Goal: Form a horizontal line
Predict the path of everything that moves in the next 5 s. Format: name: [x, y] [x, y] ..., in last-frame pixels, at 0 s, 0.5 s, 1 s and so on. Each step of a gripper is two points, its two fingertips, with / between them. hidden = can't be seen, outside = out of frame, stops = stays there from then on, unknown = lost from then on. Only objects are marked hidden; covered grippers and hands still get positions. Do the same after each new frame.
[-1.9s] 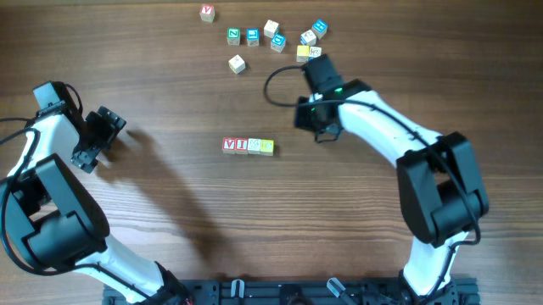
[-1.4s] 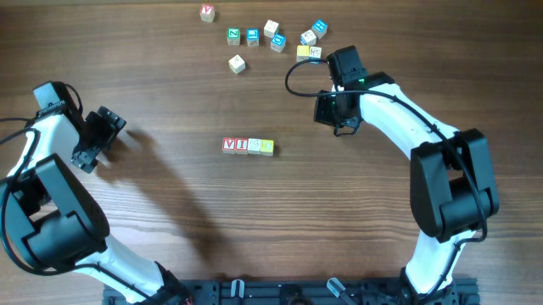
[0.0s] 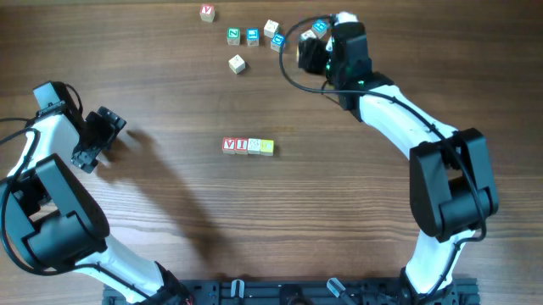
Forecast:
white letter block with blue side: hidden hidden [315, 55] [315, 55] [315, 55] hidden hidden hidden hidden [304, 116] [299, 134]
yellow letter block: [303, 53] [303, 53] hidden [303, 53] [303, 53] [294, 54] stops
robot's right gripper: [301, 44]/[322, 49] [301, 49]/[314, 49] [283, 43]/[298, 40] [270, 23]/[308, 17] [271, 15]/[309, 7] [291, 55]/[321, 55] [286, 63]/[306, 55] [287, 64]/[301, 58] [295, 71]/[303, 68] [298, 113]/[308, 112] [291, 128]/[302, 127]

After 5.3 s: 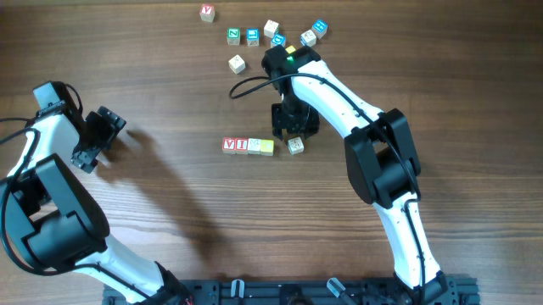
white letter block with blue side: [295, 146] [295, 146] [295, 146] [295, 146] [295, 146] [290, 148] [283, 148] stops
robot's right gripper: [282, 138]/[304, 136] [305, 113]/[329, 115] [326, 102]/[339, 102] [331, 116]/[331, 116] [319, 137]/[319, 137] [299, 145]/[299, 145] [295, 147]/[295, 148] [290, 143]/[290, 143] [291, 139]/[291, 139] [333, 103]/[335, 104] [353, 102]/[390, 109]

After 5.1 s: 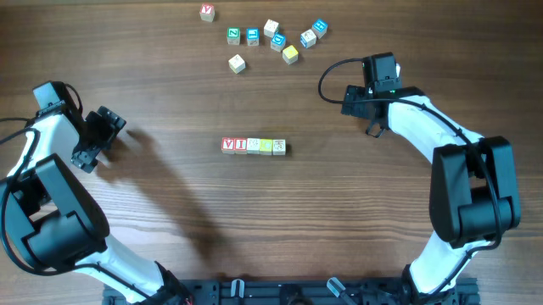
robot's left gripper: [99, 159]/[121, 128] [99, 159]/[121, 128] [99, 159]/[121, 128] [99, 159]/[121, 128] [66, 139]/[91, 104] [32, 117]/[63, 77] outside/[32, 36] [44, 89]/[82, 59] [75, 115]/[116, 99] [116, 142]/[156, 136] [112, 150]/[154, 148]

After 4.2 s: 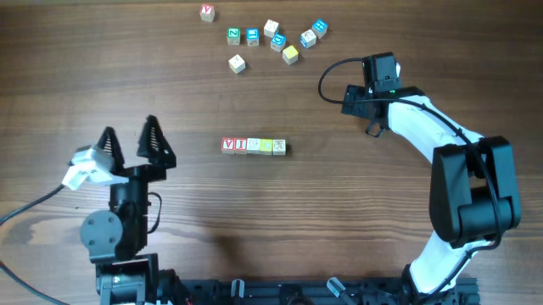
robot's left gripper: [111, 127]/[151, 117] [110, 149]/[152, 147] [123, 154]/[162, 149] [139, 167]/[173, 157] stops
robot's right gripper: [353, 101]/[390, 108] [353, 101]/[390, 108] [353, 101]/[390, 108] [353, 101]/[390, 108] [353, 101]/[390, 108] [353, 101]/[390, 108] [353, 101]/[390, 108] [353, 101]/[390, 108] [406, 35]/[458, 49] [387, 73]/[435, 85] [378, 114]/[420, 123]

